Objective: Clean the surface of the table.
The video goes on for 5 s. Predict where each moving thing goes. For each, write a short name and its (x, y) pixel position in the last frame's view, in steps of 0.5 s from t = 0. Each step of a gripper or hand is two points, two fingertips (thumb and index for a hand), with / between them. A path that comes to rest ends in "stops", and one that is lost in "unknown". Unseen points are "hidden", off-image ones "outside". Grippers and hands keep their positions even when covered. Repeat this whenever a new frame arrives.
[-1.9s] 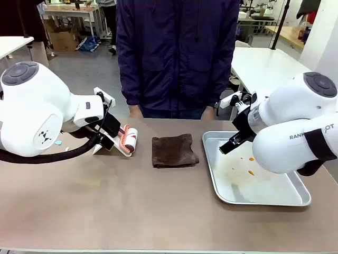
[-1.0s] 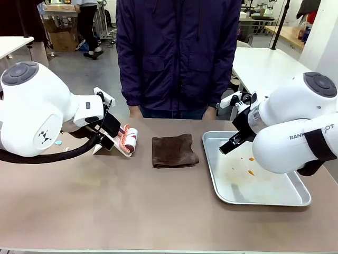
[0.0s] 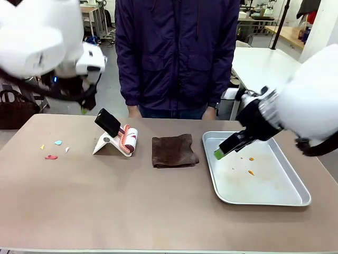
hand on the left: (142, 122)/(137, 129) (142, 122)/(138, 129) (143, 122)/(139, 129) (144, 122)/(139, 129) (144, 122)/(140, 129) (144, 122)/(140, 129) (144, 122)/(140, 129) (145, 122)/(141, 129) (146, 122)/(142, 129) (148, 122)/(144, 128) (153, 121)/(149, 128)
robot's left gripper: (83, 115)/(60, 99) (90, 101)/(63, 89) (89, 101)/(62, 88) (90, 102)/(64, 90) (87, 91)/(72, 92) (21, 95)/(24, 118) (29, 90)/(29, 120) (34, 96)/(31, 126) (33, 95)/(31, 125) (42, 81)/(37, 110) (70, 70)/(61, 94)
robot's right gripper: (234, 150)/(216, 157) (251, 137)/(235, 136) (245, 142)/(228, 143) (246, 142)/(229, 142) (247, 121)/(244, 114) (284, 117)/(306, 99) (324, 173)/outside (323, 174)/outside (322, 173)/outside (307, 154)/(314, 139) (259, 109)/(253, 91)

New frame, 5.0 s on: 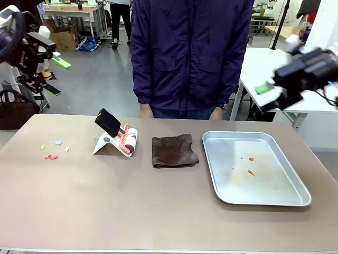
hand on the left: (153, 121)/(149, 128) (149, 121)/(145, 128) (147, 121)/(143, 128) (147, 122)/(143, 128) (147, 122)/(143, 129) stops
robot's left gripper: (70, 70)/(61, 94) (98, 86)/(82, 101) (104, 110)/(86, 118) (104, 111)/(86, 119) (109, 117)/(89, 124) (111, 124)/(91, 132) (113, 125)/(94, 136) (116, 119)/(98, 132) stops
robot's right gripper: (259, 109)/(253, 91) (225, 103)/(209, 91) (205, 116)/(188, 105) (206, 115)/(189, 104) (197, 126)/(178, 115) (187, 128)/(168, 117) (184, 130)/(165, 119) (182, 132)/(163, 121) (182, 138)/(162, 128) (183, 145)/(161, 136) (193, 150)/(171, 146)

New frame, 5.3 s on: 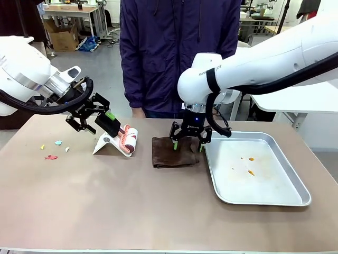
pink lint roller with black handle: (119, 132) (119, 132) (119, 132) (119, 132) (120, 132) (120, 132) (109, 120) (98, 109) (71, 101) (59, 102) (58, 107)
brown cloth: (174, 151) (174, 151) (174, 151) (174, 151) (174, 151) (173, 151) (169, 135) (164, 119) (194, 147) (230, 173) (257, 171)
robot's left gripper: (113, 119)/(96, 132) (115, 114)/(99, 128) (115, 114)/(100, 128) (113, 119)/(105, 126) (111, 123)/(108, 125) (111, 122)/(108, 125) (107, 112)/(104, 115) (88, 99)/(86, 104) (48, 91)/(48, 97) (38, 99)/(39, 105) (36, 99)/(37, 105)
robot's right gripper: (198, 151)/(176, 148) (197, 151)/(176, 149) (195, 150)/(174, 148) (191, 153)/(176, 152) (184, 151)/(180, 151) (183, 151)/(181, 151) (182, 145)/(180, 144) (166, 113)/(165, 111) (203, 146)/(203, 145) (237, 162)/(238, 161) (267, 160)/(268, 159)

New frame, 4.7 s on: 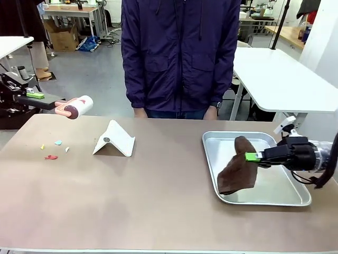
pink lint roller with black handle: (61, 104) (56, 108) (56, 107) (44, 102) (33, 97) (22, 97) stops
brown cloth: (239, 169) (261, 172) (255, 174) (272, 153) (289, 133) (318, 123) stops
hand on the right: (203, 123)/(207, 130) (203, 123)/(206, 129) (202, 122)/(206, 129) (202, 122)/(206, 129) (202, 122)/(205, 129) (202, 123)/(206, 129) (203, 123)/(206, 129) (202, 121)/(208, 127) (210, 113)/(221, 123) (217, 110)/(232, 123) (218, 111)/(234, 125)
robot's left gripper: (41, 98)/(42, 105) (37, 102)/(38, 109) (36, 100)/(37, 107) (34, 99)/(35, 106) (11, 93)/(14, 100) outside stops
robot's right gripper: (247, 159)/(248, 158) (264, 161)/(266, 160) (261, 162)/(262, 161) (264, 158)/(265, 157) (298, 119)/(300, 117) (331, 109)/(334, 106) stops

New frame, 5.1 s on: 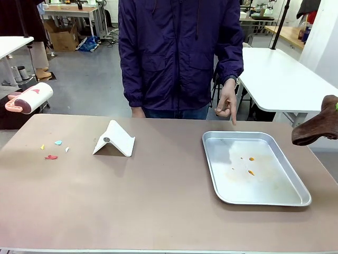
brown cloth: (320, 123) (294, 137) (279, 143) (279, 149) (271, 156) (263, 158) (247, 161) (236, 164) (233, 163) (243, 159) (257, 157)
hand on the left: (145, 124)/(141, 131) (146, 124)/(141, 130) (146, 124)/(141, 130) (145, 124)/(141, 130) (144, 124)/(140, 131) (142, 125)/(138, 131) (137, 128)/(133, 134) (132, 131)/(128, 137) (131, 132)/(127, 138) (133, 127)/(129, 133) (141, 123)/(137, 129)
hand on the right: (218, 111)/(234, 125) (218, 111)/(234, 125) (217, 111)/(234, 125) (217, 111)/(234, 126) (215, 112)/(232, 127) (213, 113)/(230, 128) (199, 106)/(194, 107) (202, 119)/(206, 124) (202, 125)/(205, 130) (202, 122)/(206, 128) (198, 121)/(202, 128)
robot's right gripper: (333, 109)/(336, 107) (306, 125)/(307, 123) (280, 133)/(279, 132) (284, 139)/(282, 138) (273, 147)/(271, 146) (256, 152)/(255, 152) (238, 164)/(237, 163) (226, 162)/(225, 161) (222, 161)/(221, 161) (237, 154)/(236, 154) (257, 153)/(255, 152)

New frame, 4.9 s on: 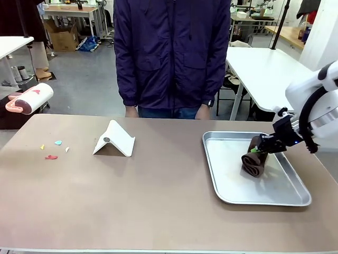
brown cloth: (256, 158) (261, 157) (253, 159) (242, 155) (266, 134) (315, 111) (327, 109) (333, 108) stops
hand on the left: (139, 123)/(135, 130) (149, 122)/(145, 129) (150, 121)/(146, 128) (151, 122)/(147, 129) (150, 124)/(146, 130) (151, 124)/(147, 131) (152, 125)/(148, 131) (152, 125)/(147, 132) (150, 124)/(146, 131) (149, 123)/(145, 130) (148, 123)/(144, 129)
hand on the right: (195, 121)/(200, 128) (207, 121)/(211, 128) (208, 122)/(211, 128) (208, 122)/(212, 129) (210, 123)/(214, 129) (211, 123)/(215, 130) stops
robot's right gripper: (253, 153)/(252, 153) (260, 151)/(259, 150) (243, 155)/(242, 154) (234, 151)/(233, 150) (270, 124)/(271, 122) (330, 97)/(333, 96) outside stops

